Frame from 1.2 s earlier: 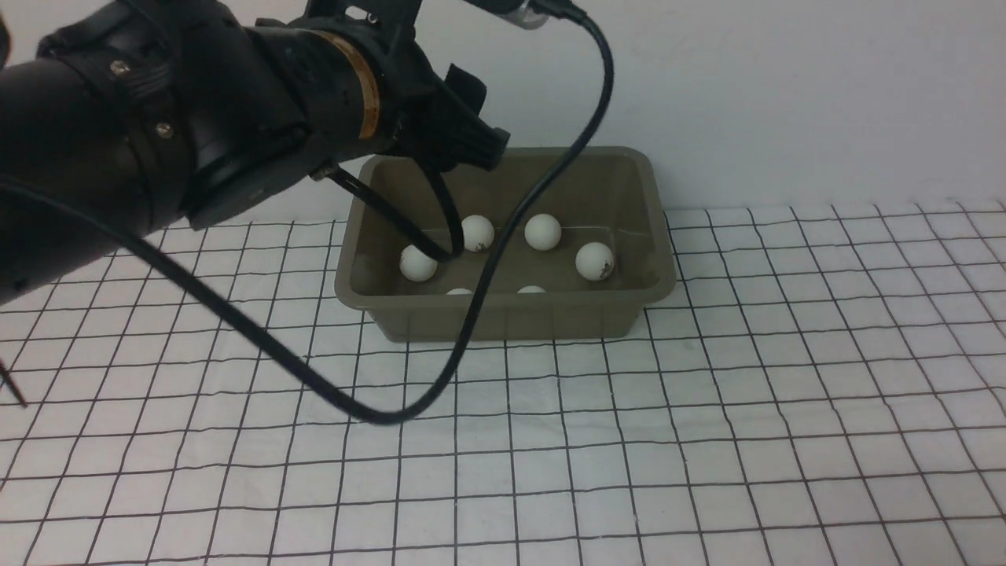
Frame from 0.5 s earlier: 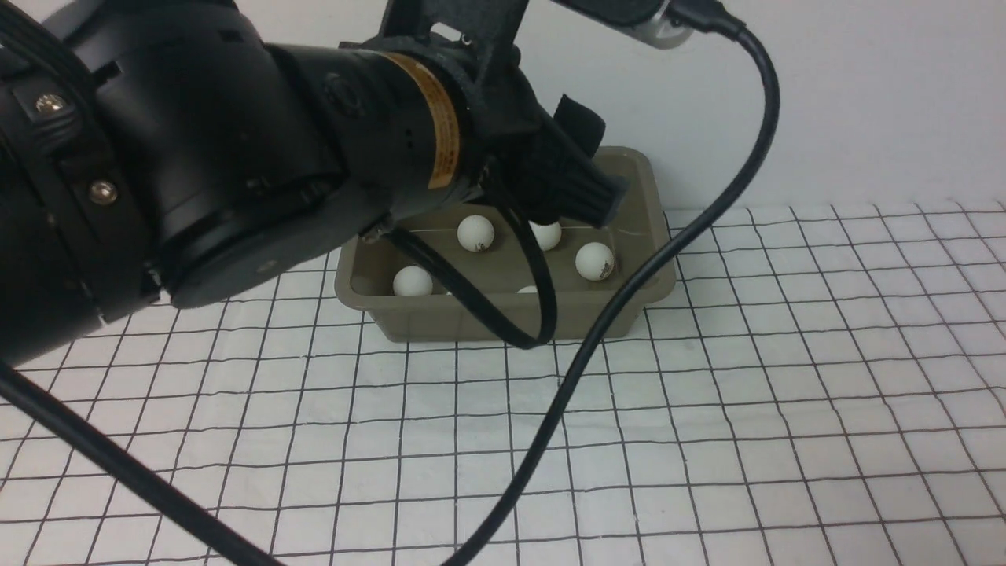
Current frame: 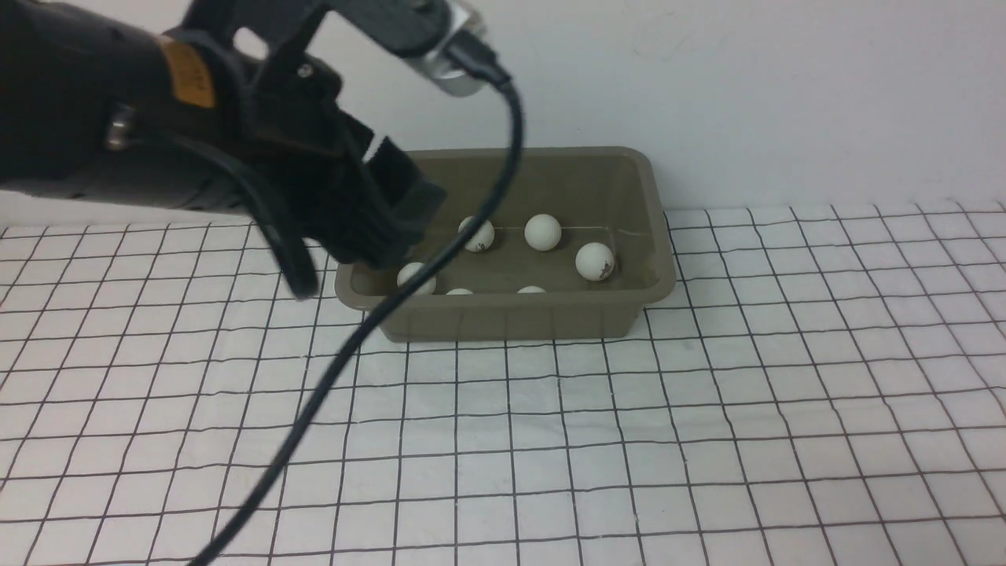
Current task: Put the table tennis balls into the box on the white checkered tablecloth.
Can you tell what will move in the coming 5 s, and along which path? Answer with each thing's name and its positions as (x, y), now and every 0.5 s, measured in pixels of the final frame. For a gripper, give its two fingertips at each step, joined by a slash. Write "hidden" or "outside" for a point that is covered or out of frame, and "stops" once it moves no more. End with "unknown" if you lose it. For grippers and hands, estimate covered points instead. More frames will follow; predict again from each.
robot's left gripper: (381, 151)/(441, 195) (123, 334)/(189, 367) (0, 564)/outside outside outside outside outside outside outside stops

